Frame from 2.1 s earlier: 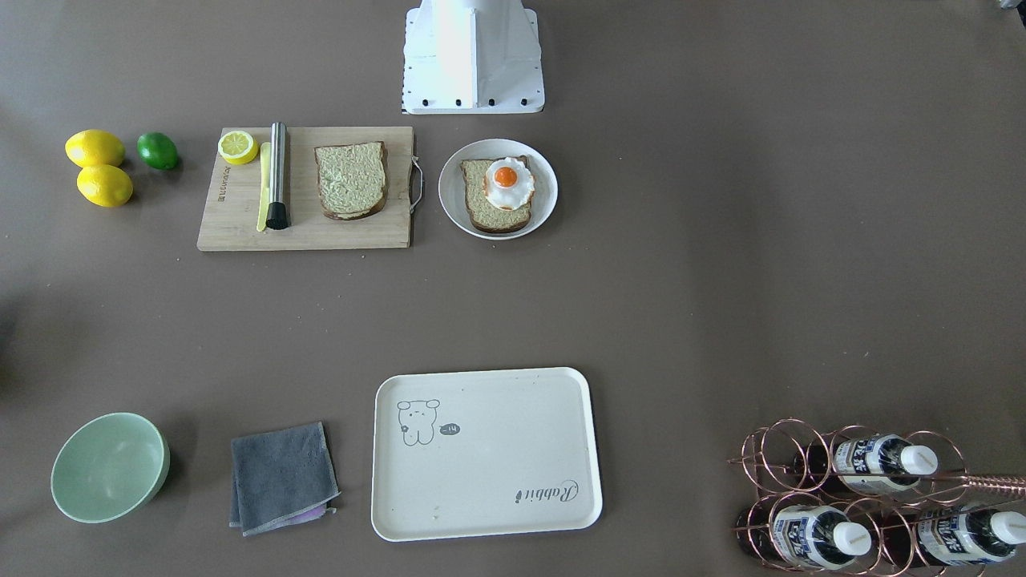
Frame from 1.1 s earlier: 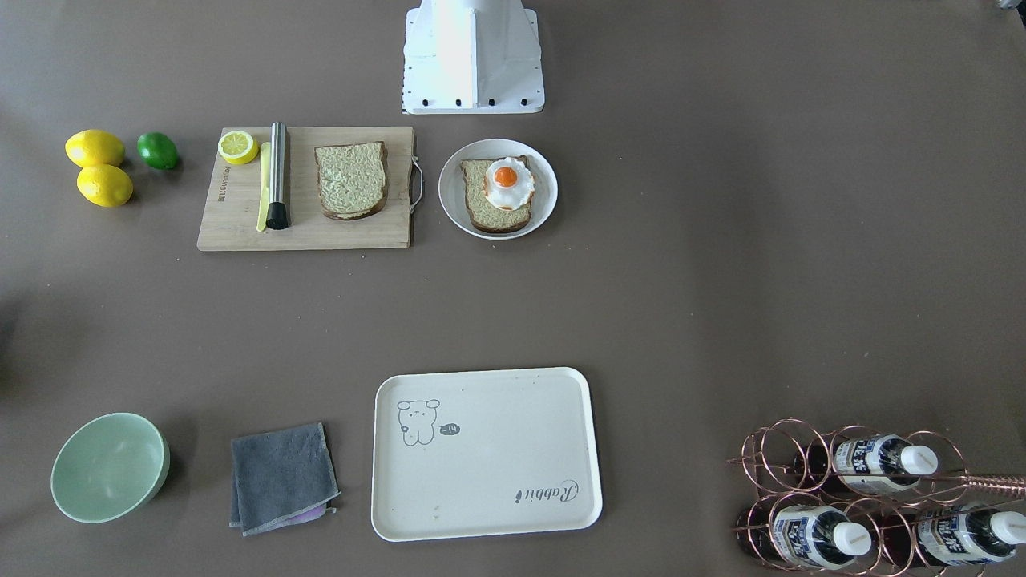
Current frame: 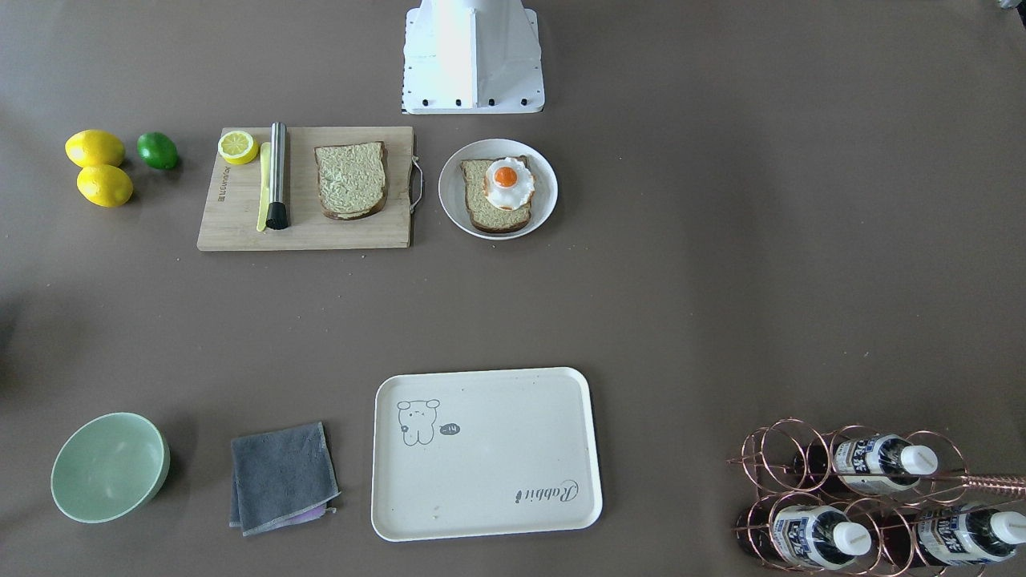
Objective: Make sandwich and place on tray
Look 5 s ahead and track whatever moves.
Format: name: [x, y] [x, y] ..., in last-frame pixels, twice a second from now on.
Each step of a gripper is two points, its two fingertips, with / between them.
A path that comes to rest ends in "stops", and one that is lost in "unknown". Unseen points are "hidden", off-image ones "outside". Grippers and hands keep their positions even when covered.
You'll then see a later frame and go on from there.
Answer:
robot's left gripper: outside outside outside outside outside outside outside outside outside outside [947, 281]/[891, 268]

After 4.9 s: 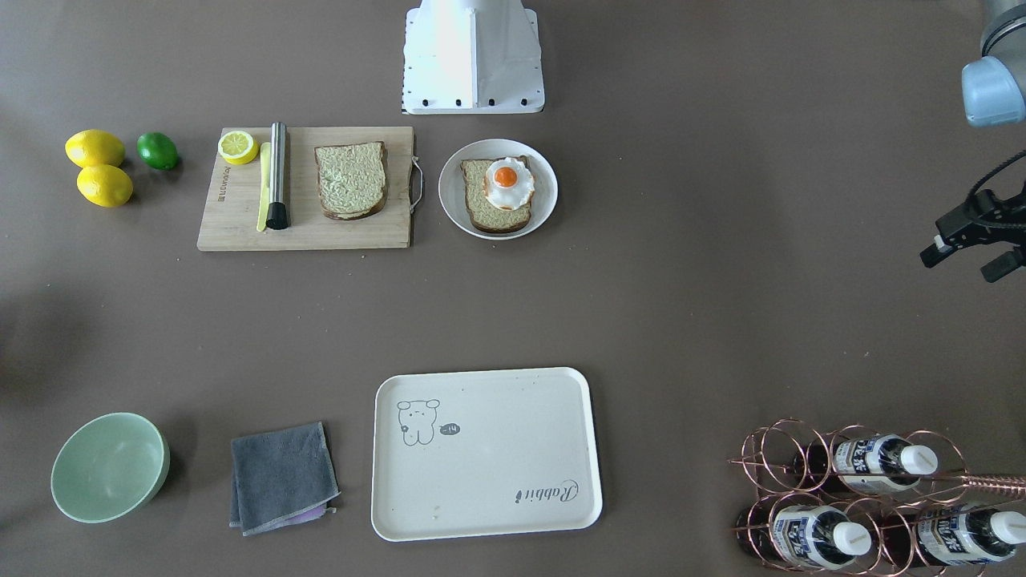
plain bread slice: [351, 180] [351, 180] [351, 180] [351, 180] [351, 180] [351, 180] [351, 179] [351, 179] [352, 177] [358, 166] [404, 159]
robot's left gripper: [983, 277]/[925, 263] [880, 282]/[827, 272] [837, 274]/[784, 266] stops
robot's right gripper: outside [62, 255]/[2, 266] [231, 214]/[174, 226] [317, 190]/[263, 200] [344, 183]/[303, 189] [340, 182]/[303, 187] [340, 181]/[313, 184] [336, 183]/[318, 185] [330, 185]/[325, 186] [334, 171]/[330, 172] [374, 153]/[371, 154]

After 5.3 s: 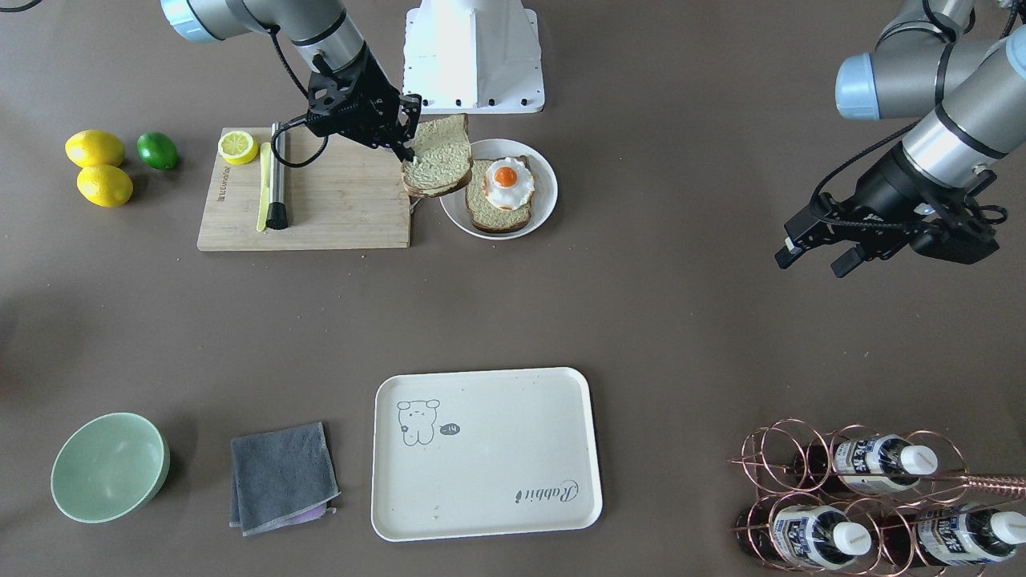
plain bread slice: [436, 155] [471, 170] [500, 183] [502, 190] stops
robot's left gripper: [834, 273]/[781, 264] [834, 274]/[782, 265] [834, 275]/[782, 267] [825, 277]/[774, 268] [823, 278]/[770, 270] [787, 276]/[735, 268] [699, 259]/[649, 252] [630, 232]/[585, 226] [584, 214]/[556, 210] [566, 201]/[543, 197] [560, 197]/[545, 195]
robot's right gripper: [411, 160]/[409, 161] [453, 171]/[450, 172] [478, 187]/[476, 188] [478, 196]/[475, 197] [486, 193]/[469, 196] [494, 182]/[442, 192] [447, 200]/[391, 207] [396, 208]/[339, 214] [361, 220]/[302, 227] [353, 224]/[294, 230] [351, 225]/[292, 231]

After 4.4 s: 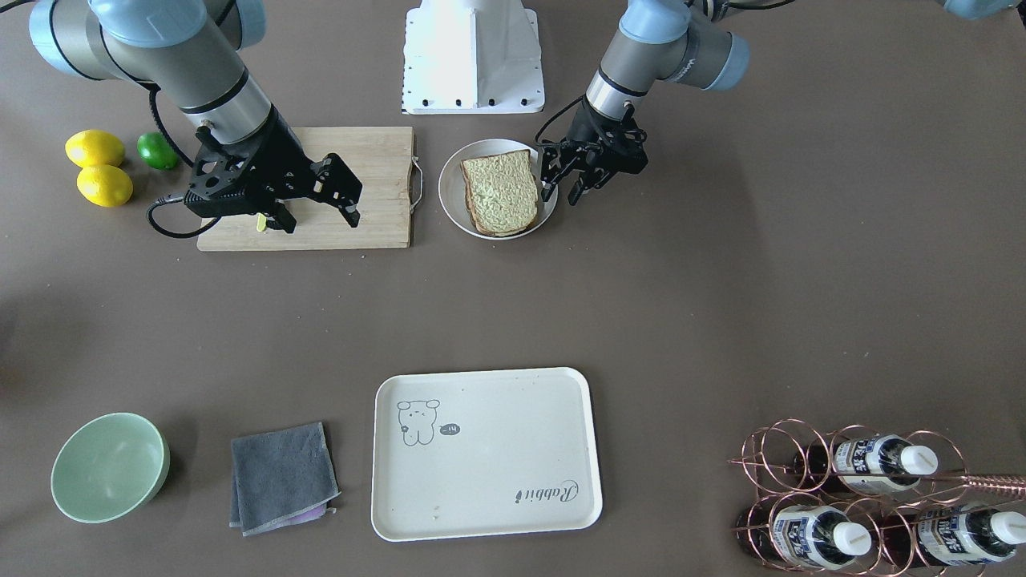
plain bread slice: [502, 192] [502, 192] [502, 192] [504, 200] [507, 213] [511, 225] [502, 291] [490, 367] [480, 435] [487, 443] [492, 449]
white round plate: [497, 189] [497, 189] [497, 189] [499, 196] [503, 208] [508, 219] [497, 285] [483, 361] [472, 430] [480, 438] [486, 444]
bread slice with fried egg: [497, 194] [497, 194] [497, 194] [499, 201] [503, 214] [508, 227] [498, 292] [486, 366] [475, 434] [482, 442] [488, 448]
robot's left gripper: [570, 203]/[545, 200] [561, 197]/[544, 194] [559, 196]/[545, 193] [555, 194]/[547, 192] [547, 188]/[546, 188] [567, 211]/[566, 211] [559, 270]/[558, 270] [523, 337]/[522, 337] [536, 394]/[534, 395] [542, 402]/[541, 403] [548, 406]/[545, 408]

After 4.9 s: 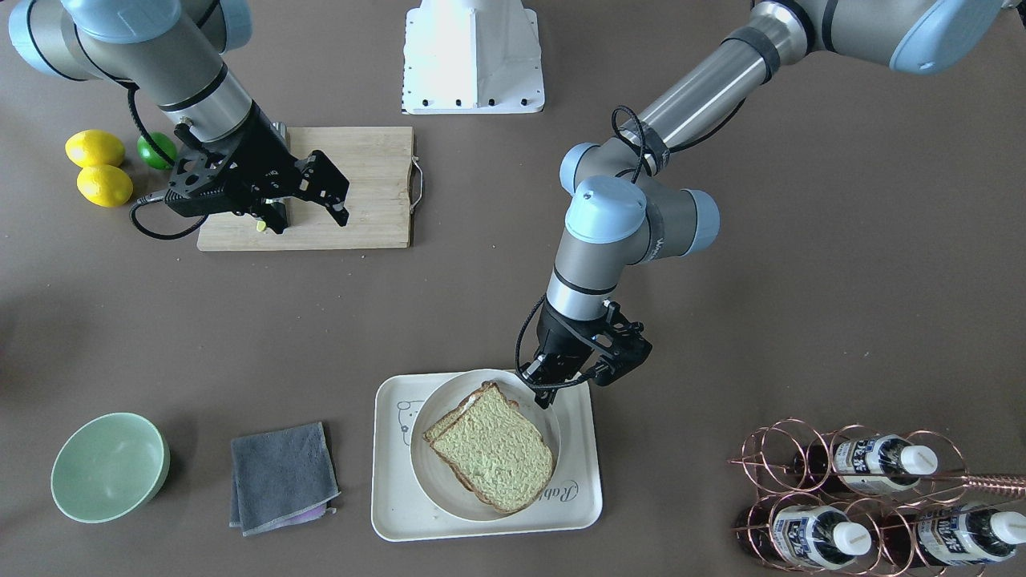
robot's left gripper: [545, 405]/[544, 406] [557, 402]/[539, 413] [578, 384]/[550, 397] [655, 334]/[609, 347] [752, 290]/[698, 295] [956, 281]/[889, 280] outside outside outside outside outside
robot's right gripper: [344, 222]/[285, 230] [344, 223]/[285, 231] [345, 223]/[287, 231] [334, 229]/[275, 236] [240, 254]/[177, 259] [87, 261]/[8, 266] outside outside outside outside outside

